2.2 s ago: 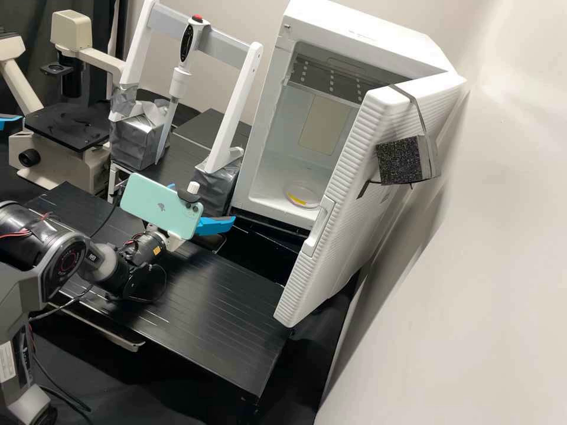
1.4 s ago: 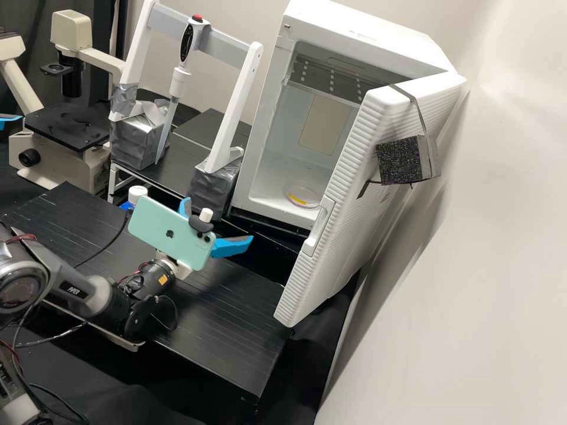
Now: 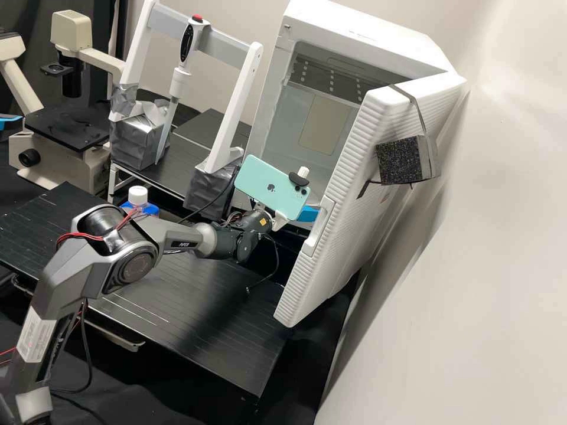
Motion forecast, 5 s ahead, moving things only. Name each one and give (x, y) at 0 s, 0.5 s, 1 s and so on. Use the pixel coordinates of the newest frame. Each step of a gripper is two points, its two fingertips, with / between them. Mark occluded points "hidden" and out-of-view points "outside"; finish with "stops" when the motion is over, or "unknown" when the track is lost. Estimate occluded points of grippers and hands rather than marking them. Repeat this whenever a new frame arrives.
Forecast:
clear petri dish with yellow label: (303, 194) hidden hidden hidden hidden hidden hidden hidden (200, 187) (104, 132) hidden
robot's right gripper: (330, 210)/(278, 175) (329, 209)/(278, 177) (321, 199)/(289, 181) (317, 203)/(286, 186) (320, 206)/(288, 188) (321, 207)/(289, 189) (325, 220)/(293, 198) (308, 238)/(274, 212) (216, 190)/(173, 175) (134, 132)/(83, 128) (105, 110)/(56, 109)

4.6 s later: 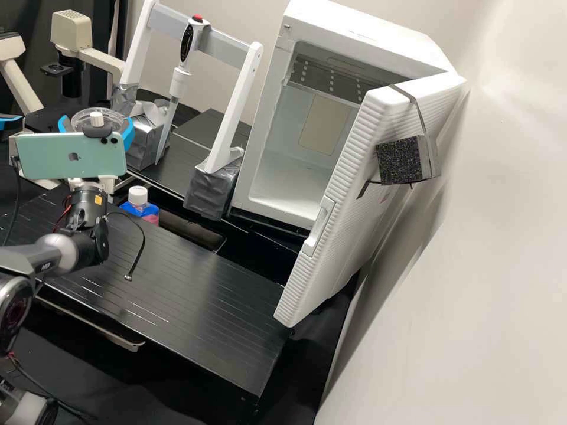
robot's right gripper: (127, 122)/(76, 119) (100, 110)/(51, 108) (89, 95)/(42, 94) (98, 105)/(54, 104) (90, 102)/(48, 102) (76, 104)/(34, 104) (89, 112)/(49, 111) (102, 112)/(63, 109) (97, 110)/(58, 107) (110, 114)/(46, 109) (105, 116)/(40, 113)

